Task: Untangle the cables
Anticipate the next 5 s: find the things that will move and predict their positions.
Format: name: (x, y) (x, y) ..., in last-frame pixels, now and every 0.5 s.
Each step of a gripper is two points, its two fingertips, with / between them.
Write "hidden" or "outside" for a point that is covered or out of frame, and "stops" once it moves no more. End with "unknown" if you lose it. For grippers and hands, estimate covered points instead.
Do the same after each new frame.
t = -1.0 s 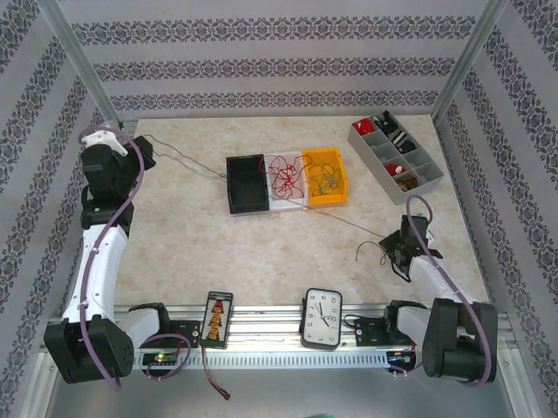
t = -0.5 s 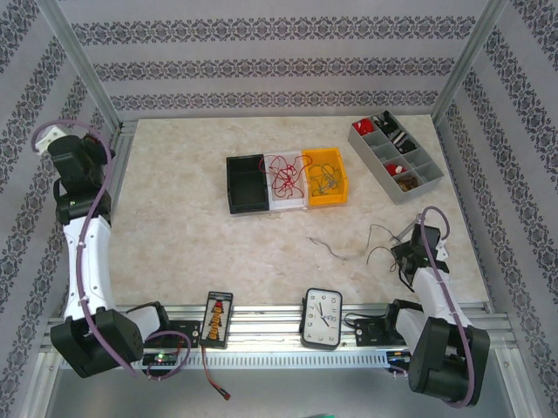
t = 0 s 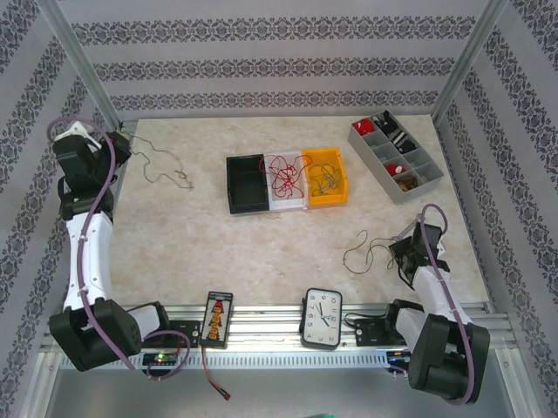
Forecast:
thin black cable: (163, 166) (192, 151) (219, 155) (232, 169) (244, 178) (247, 182) stops
thin black cable: (367, 253) (366, 252) (366, 250) (366, 250) (367, 249) (366, 249) (364, 248) (358, 243) (322, 212) (274, 154) (265, 161)
robot's left gripper: (120, 136)/(120, 136) (188, 113)/(188, 113) (210, 127)/(210, 127) (235, 151)/(235, 151) (249, 170)/(249, 170) (246, 165)/(246, 165) (238, 161)/(249, 157) (206, 151)/(224, 141) (175, 207)/(190, 192) (174, 210)/(188, 195) (173, 214)/(187, 198)
robot's right gripper: (401, 252)/(401, 252) (399, 246)/(399, 246) (398, 243)/(398, 244) (399, 239)/(399, 239) (399, 238)/(400, 239) (398, 240)/(399, 241) (396, 238)/(396, 238) (386, 230)/(387, 230) (337, 176)/(337, 176) (284, 119)/(284, 119) (260, 122)/(261, 122)

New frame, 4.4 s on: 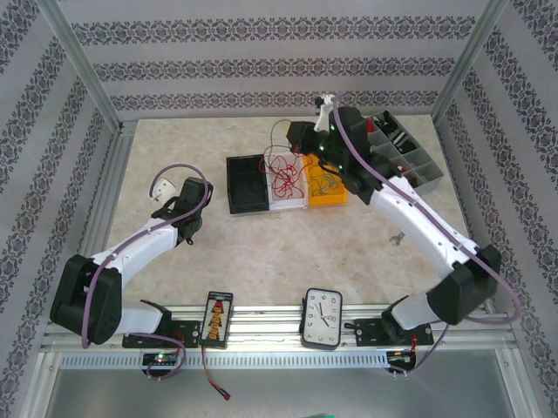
thin black cable: (276, 153) (267, 160) (258, 167) (248, 174) (248, 176) (248, 178) stops
robot's left gripper: (175, 208)/(189, 193) (173, 214)/(187, 198) (174, 214)/(187, 198) (174, 216)/(188, 200) (177, 215)/(191, 200) (180, 213)/(194, 199) (181, 209)/(196, 195) (170, 207)/(189, 190) (130, 217)/(160, 204) (156, 198)/(186, 194) (157, 198)/(187, 195)
robot's right gripper: (290, 127)/(290, 127) (263, 116)/(264, 116) (249, 140)/(249, 140) (250, 157)/(250, 157) (262, 156)/(263, 156) (248, 170)/(249, 170) (240, 157)/(253, 157) (282, 161)/(297, 163) (362, 191)/(395, 195) (368, 196)/(398, 199) (361, 190)/(391, 191)

